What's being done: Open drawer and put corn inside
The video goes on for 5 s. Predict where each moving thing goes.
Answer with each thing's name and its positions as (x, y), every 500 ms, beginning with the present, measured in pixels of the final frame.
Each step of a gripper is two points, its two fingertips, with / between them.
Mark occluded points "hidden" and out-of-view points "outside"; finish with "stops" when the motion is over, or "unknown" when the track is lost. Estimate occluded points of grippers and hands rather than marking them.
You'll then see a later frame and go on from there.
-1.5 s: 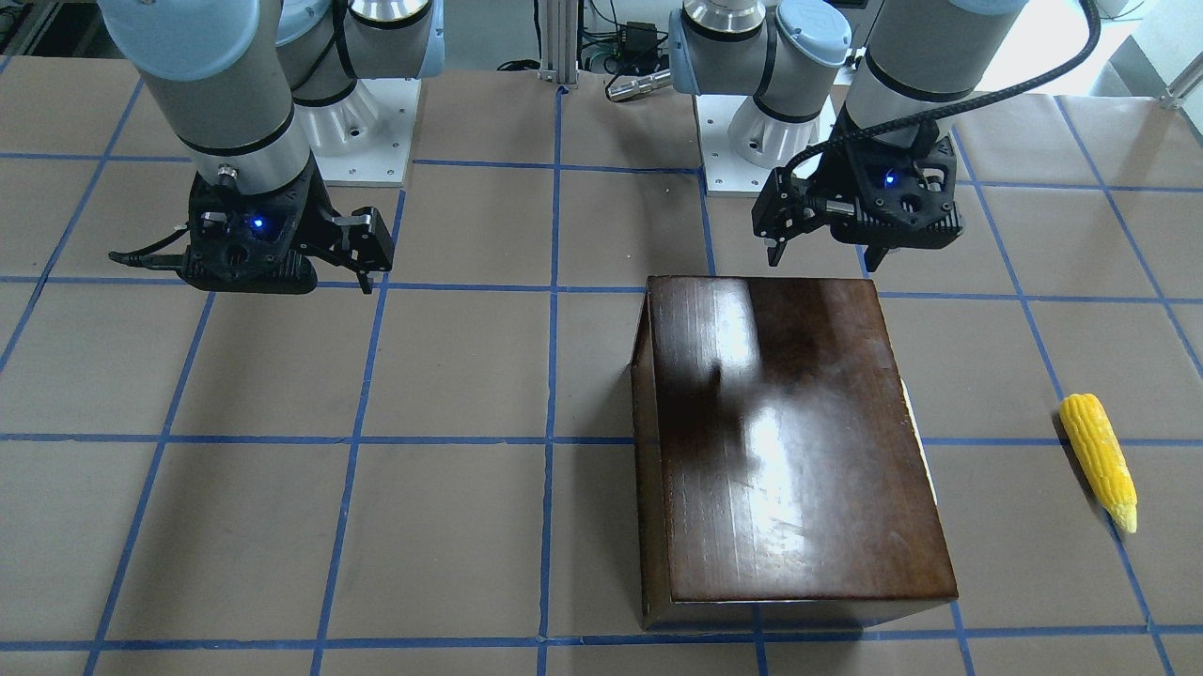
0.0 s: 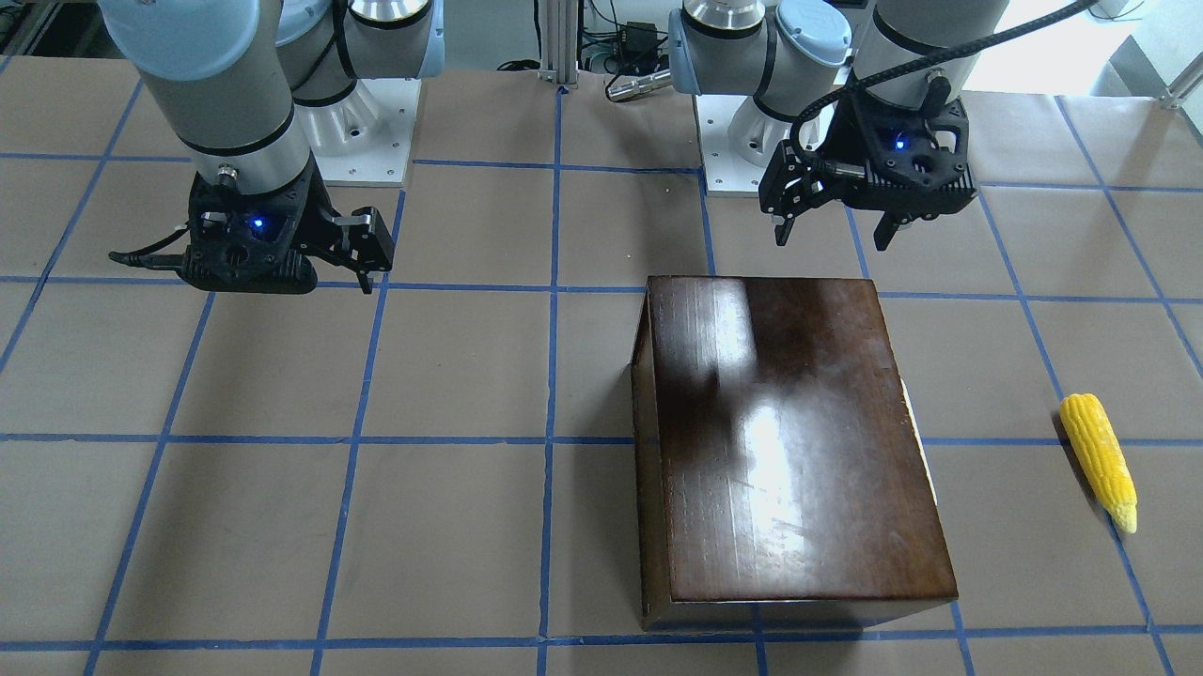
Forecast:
robot's left gripper: (870, 249)/(780, 245) (869, 243)/(779, 239) (872, 255)/(782, 251) (907, 273)/(819, 272) (997, 304)/(921, 300) (1023, 355)/(952, 347) (1020, 403)/(949, 391) (1001, 438)/(935, 423) (994, 448)/(932, 432) (987, 449)/(927, 434) (976, 447)/(917, 433)

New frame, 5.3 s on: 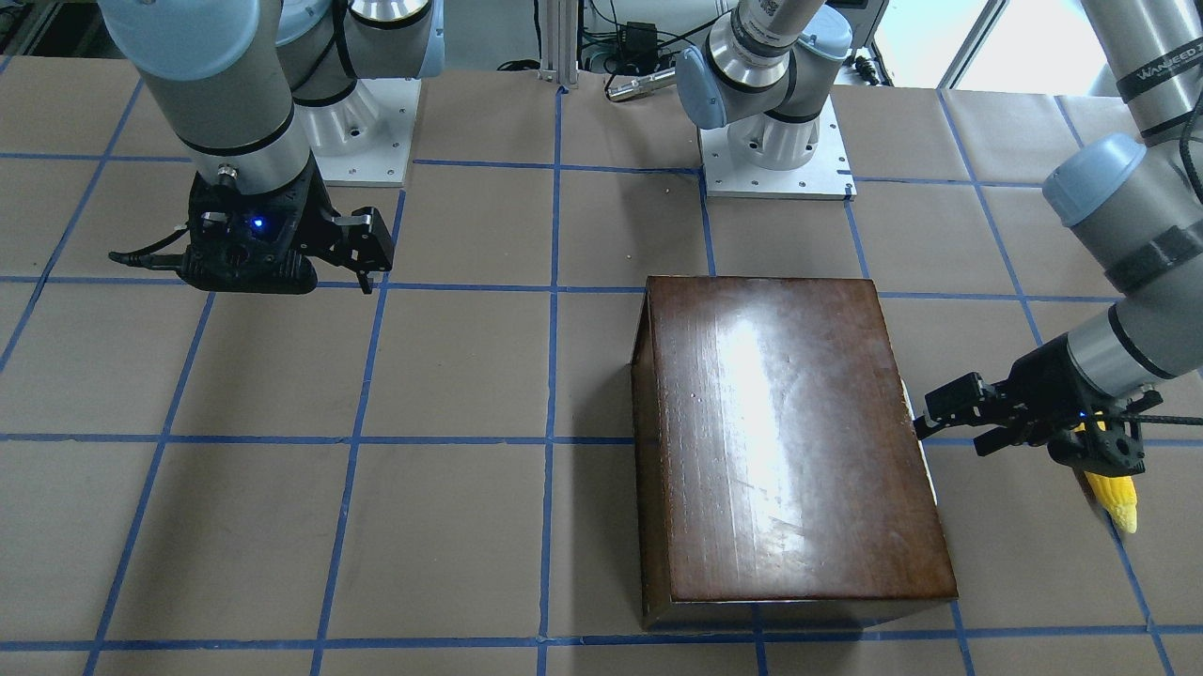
wooden drawer with white handle: (812, 447) (812, 447) (812, 447) (812, 447) (813, 447) (817, 447) (820, 447) (825, 447) (839, 447) (853, 447) (866, 445)
robot's left gripper: (972, 448)/(913, 433) (964, 451)/(908, 436) (961, 452)/(905, 437) (957, 452)/(902, 437) (955, 455)/(900, 441) (963, 457)/(907, 443) (968, 457)/(912, 443) (978, 456)/(922, 442) (991, 456)/(934, 443) (1003, 455)/(946, 441) (1012, 453)/(956, 439)

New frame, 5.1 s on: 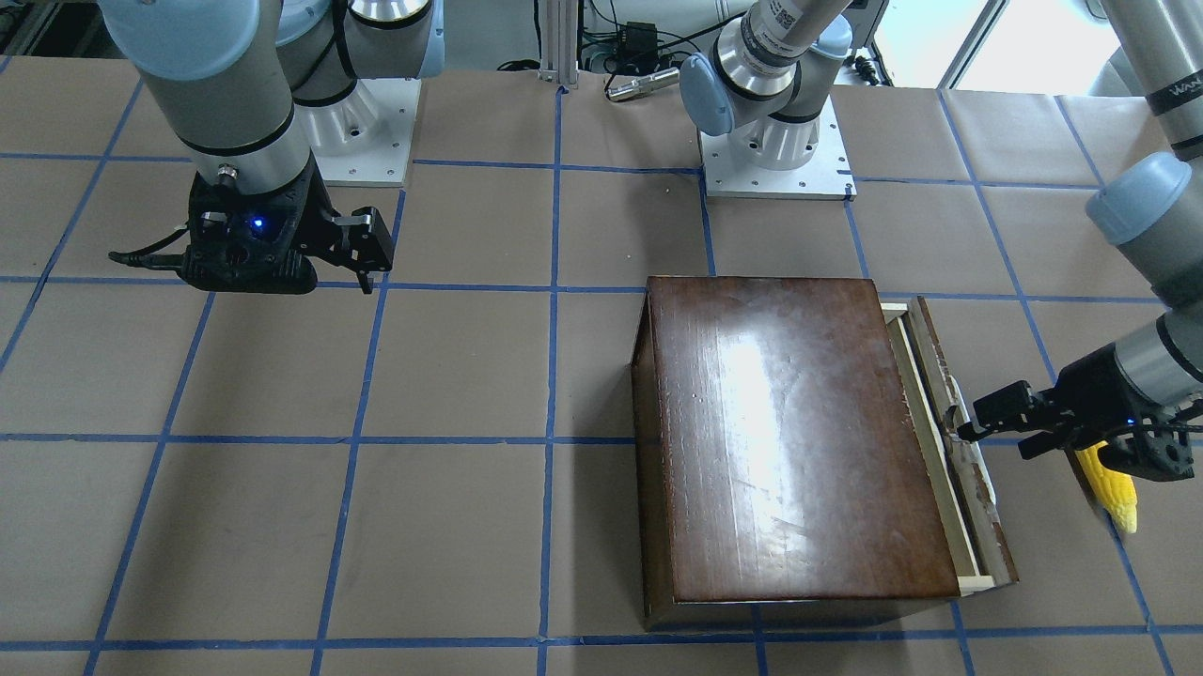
wooden drawer with white handle: (868, 445) (879, 445) (890, 445) (900, 444) (910, 443) (921, 443) stops
robot's left gripper: (1016, 452)/(960, 439) (1027, 449)/(972, 436) (1036, 449)/(979, 435) (1050, 446)/(993, 432) (1065, 445)/(1006, 430) (1082, 438)/(1023, 424) (1135, 428)/(1070, 422) (1147, 416)/(1087, 419) (1153, 429)/(1093, 435) (1138, 445)/(1080, 452) (1110, 453)/(1072, 457)

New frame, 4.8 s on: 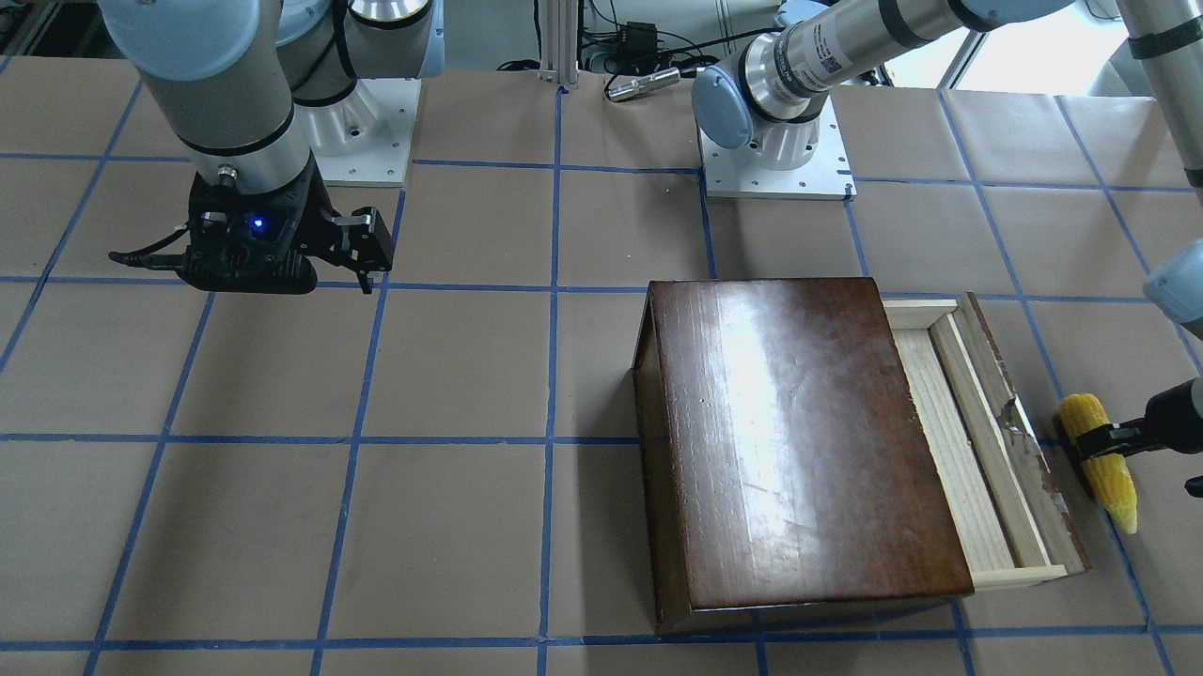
yellow corn cob: (1100, 460) (1114, 457) (1121, 449) (1113, 434) (1105, 419) (1073, 420) (1023, 431) (976, 442) (961, 451) (950, 453) (945, 449)
robot's left gripper: (1121, 450)/(1071, 456) (1107, 453)/(1085, 456) (1146, 441)/(1122, 444) (1199, 406)/(1175, 407) (1155, 396)/(1132, 397) (1054, 418)/(1032, 419) (998, 432)/(978, 433) (966, 436)/(947, 437) (962, 443)/(926, 445) (1003, 431)/(933, 433) (1036, 396)/(957, 397)

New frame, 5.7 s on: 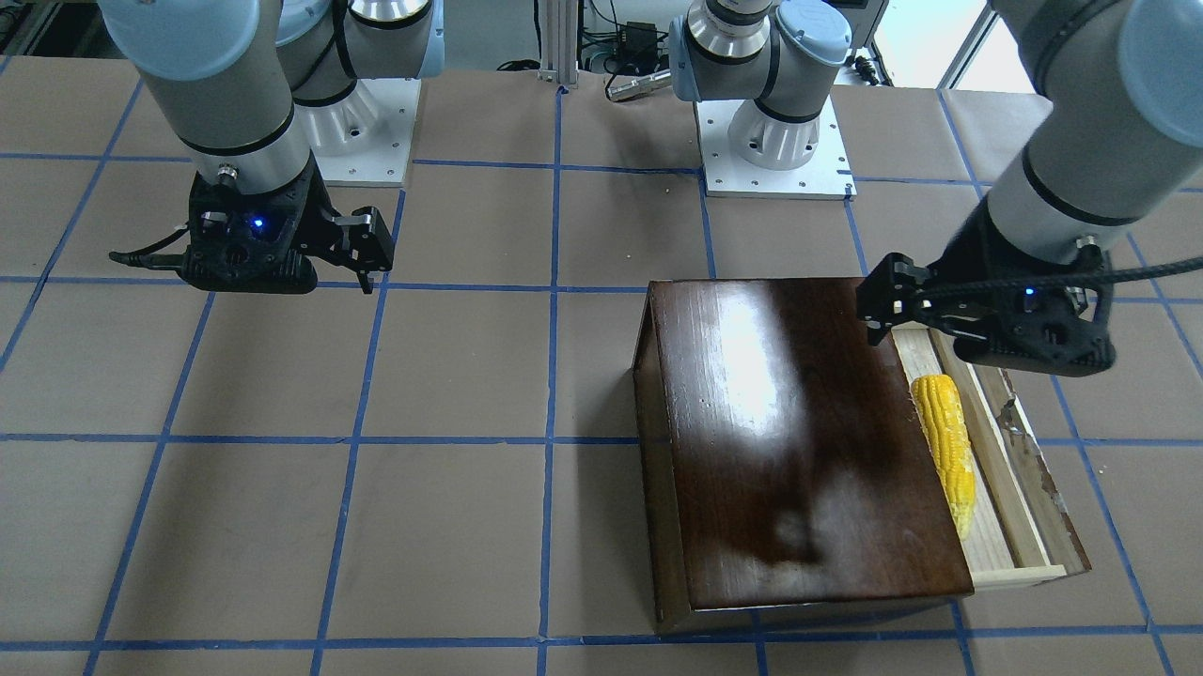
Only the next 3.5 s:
robot's left gripper: (977, 352)/(878, 341) (859, 326)/(760, 316) (835, 308)/(738, 299) (860, 313)/(767, 306) (856, 331)/(766, 327) (861, 314)/(771, 313) stops

